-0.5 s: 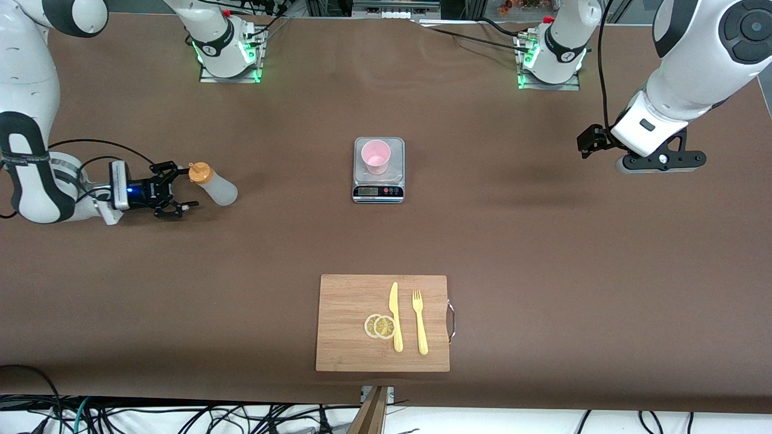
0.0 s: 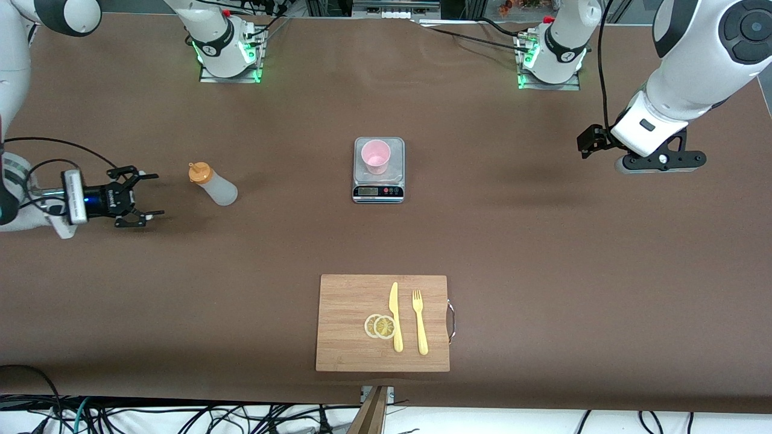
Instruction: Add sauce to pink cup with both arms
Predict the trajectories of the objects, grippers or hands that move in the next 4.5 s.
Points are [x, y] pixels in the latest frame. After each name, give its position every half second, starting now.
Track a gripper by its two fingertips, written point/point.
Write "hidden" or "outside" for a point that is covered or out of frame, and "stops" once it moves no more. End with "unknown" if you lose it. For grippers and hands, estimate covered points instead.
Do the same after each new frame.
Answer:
robot's right gripper: [164, 210]/[158, 177] [157, 234]/[150, 196] [194, 253]/[193, 217] [206, 254]/[218, 223] [197, 239]/[225, 215] [171, 201]/[207, 187] [116, 172]/[157, 160] [70, 168]/[115, 161] [50, 157]/[98, 155] [58, 157]/[104, 157]

